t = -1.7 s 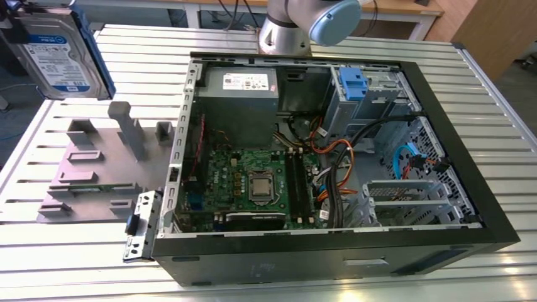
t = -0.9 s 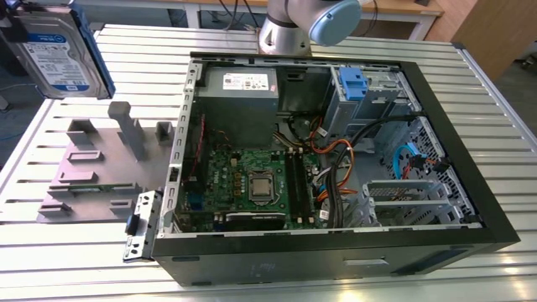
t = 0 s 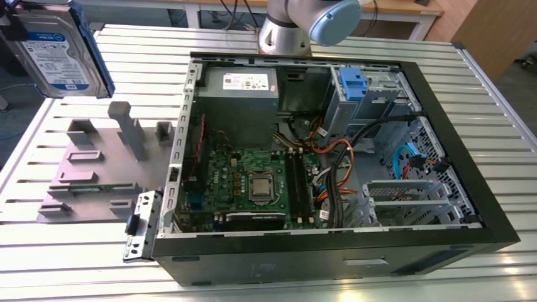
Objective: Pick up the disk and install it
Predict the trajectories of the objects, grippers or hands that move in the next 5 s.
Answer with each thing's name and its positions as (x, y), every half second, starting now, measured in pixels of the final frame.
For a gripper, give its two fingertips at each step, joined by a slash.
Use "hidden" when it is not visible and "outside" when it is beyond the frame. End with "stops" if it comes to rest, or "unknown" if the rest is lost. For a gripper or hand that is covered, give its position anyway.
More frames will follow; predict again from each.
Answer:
hard disk in blue caddy: (59, 51) (57, 49) (56, 47) (56, 47) (55, 46) (55, 46) (54, 45) (53, 43) stops
gripper: (40, 47)/(33, 58) (40, 47)/(32, 58) (37, 43)/(30, 54) (37, 43)/(29, 54) (36, 42)/(29, 52) (36, 41)/(28, 52) (36, 40)/(28, 51) (35, 40)/(27, 51) (33, 36)/(24, 47) stops

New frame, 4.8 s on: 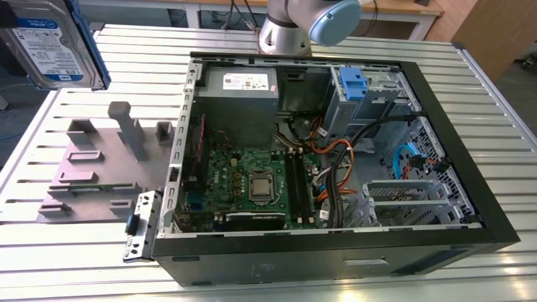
hard disk in blue caddy: (51, 40) (51, 40) (51, 39) (50, 39) (50, 38) (49, 37) (49, 37) (48, 35) (47, 34) (45, 31) (44, 29)
gripper: (32, 36)/(24, 46) (32, 35)/(24, 46) (31, 34)/(23, 45) (30, 33)/(22, 44) (30, 33)/(21, 43) (30, 32)/(21, 43) (29, 31)/(21, 42) (28, 29)/(19, 40) (27, 28)/(18, 39) (26, 26)/(17, 36) (24, 23)/(15, 33)

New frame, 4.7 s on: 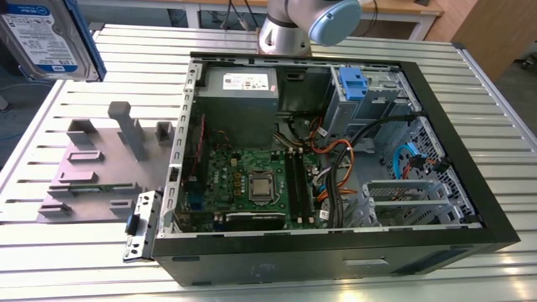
hard disk in blue caddy: (44, 29) (44, 28) (43, 27) (42, 26) (41, 25) (41, 24) (40, 22) (40, 21) (39, 18) (38, 15) (37, 11)
gripper: (24, 23)/(15, 34) (23, 23)/(14, 33) (22, 20)/(13, 31) (21, 19)/(12, 30) (20, 18)/(11, 28) (19, 17)/(10, 27) (19, 16)/(9, 26) (17, 14)/(8, 24) (16, 12)/(7, 22) (15, 8)/(5, 18) (13, 4)/(4, 14)

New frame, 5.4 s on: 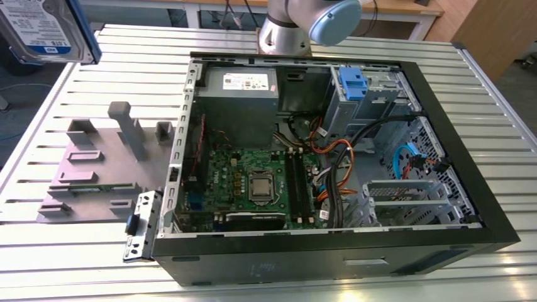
hard disk in blue caddy: (36, 8) (36, 7) (36, 5) (36, 3) (37, 2) (38, 1) (39, 1) (40, 1) (42, 1) stops
gripper: (13, 1)/(3, 12) outside/(3, 10) outside/(3, 9) outside/(3, 8) outside/(4, 7) outside/(5, 7) outside/(7, 7) outside/(8, 7) outside/(10, 7) stops

